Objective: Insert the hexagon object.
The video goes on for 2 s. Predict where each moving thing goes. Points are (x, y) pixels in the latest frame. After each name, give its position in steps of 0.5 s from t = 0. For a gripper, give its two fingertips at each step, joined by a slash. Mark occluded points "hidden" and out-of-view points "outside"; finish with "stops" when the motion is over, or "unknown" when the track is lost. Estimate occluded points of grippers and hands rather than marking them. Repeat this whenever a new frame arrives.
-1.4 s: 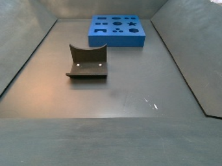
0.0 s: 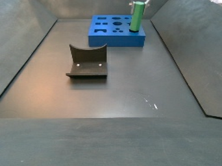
green hexagon peg: (137, 17) (136, 18) (135, 18) (139, 23) (138, 28)
robot gripper: (132, 14)/(143, 15) (131, 15)/(142, 15) (130, 15)/(142, 16) (134, 20)/(145, 21) (134, 25)/(145, 26)

